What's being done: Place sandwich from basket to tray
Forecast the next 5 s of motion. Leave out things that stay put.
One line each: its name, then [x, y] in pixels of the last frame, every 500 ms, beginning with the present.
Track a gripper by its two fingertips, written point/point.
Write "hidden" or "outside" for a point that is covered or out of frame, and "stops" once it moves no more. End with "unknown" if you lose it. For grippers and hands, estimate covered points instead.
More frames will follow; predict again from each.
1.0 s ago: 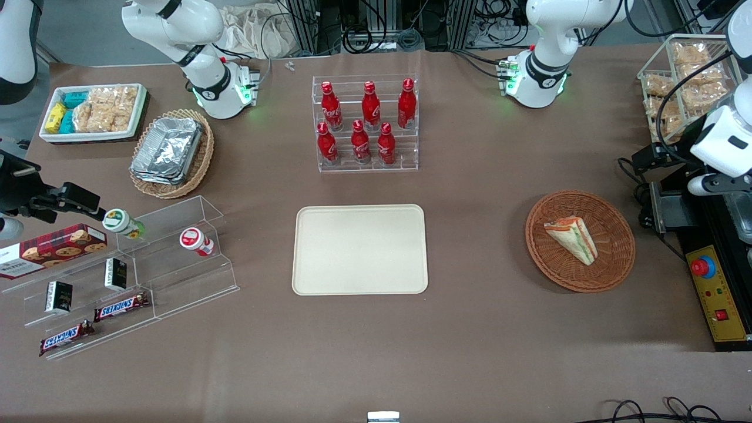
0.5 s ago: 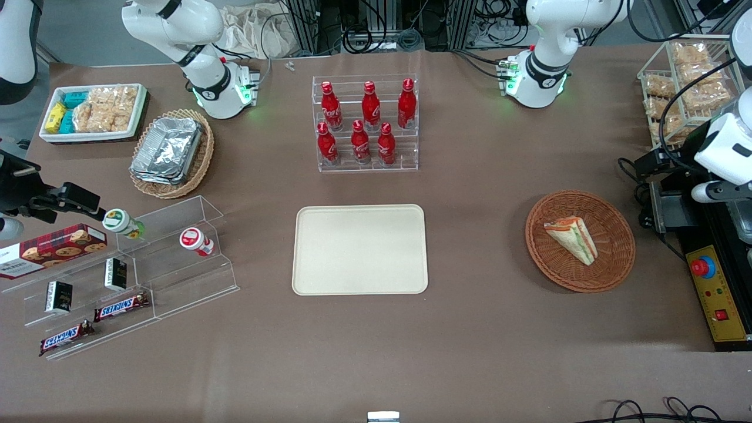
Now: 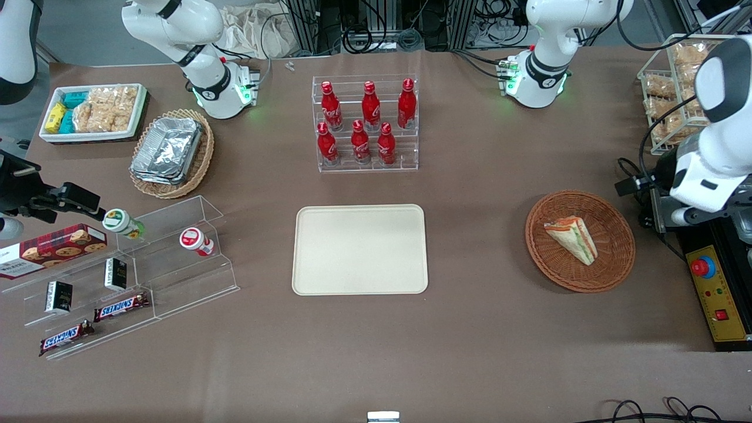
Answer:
wrapped triangular sandwich: [572, 239] [572, 239] [572, 239] [572, 239] [572, 239] [572, 239] [574, 236] [571, 223] [562, 211] [492, 210] hidden
gripper: [620, 192]/[660, 180] [599, 218]/[628, 197] [574, 240]/[596, 216] [569, 241]/[588, 218] [567, 245]/[586, 222] [569, 246]/[585, 225] [578, 239]/[582, 232] [611, 221]/[615, 216] [565, 212]/[572, 208] [464, 205]/[473, 203] [417, 228]/[424, 227]

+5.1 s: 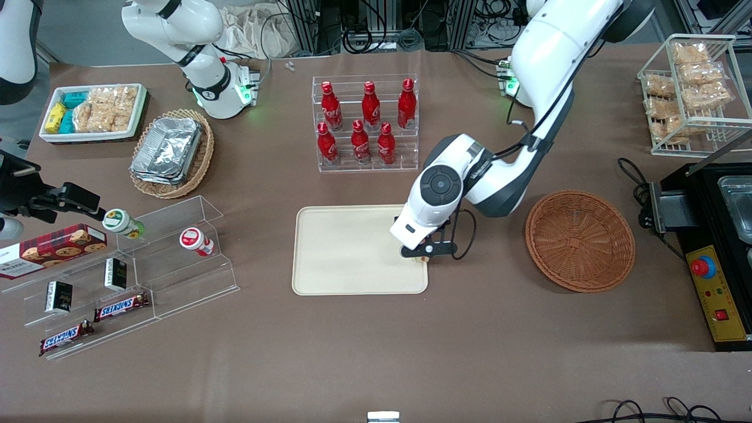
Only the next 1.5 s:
gripper: [414, 230]/[422, 229] [405, 238]/[414, 238] [398, 242]/[423, 240] [454, 225]/[493, 220]

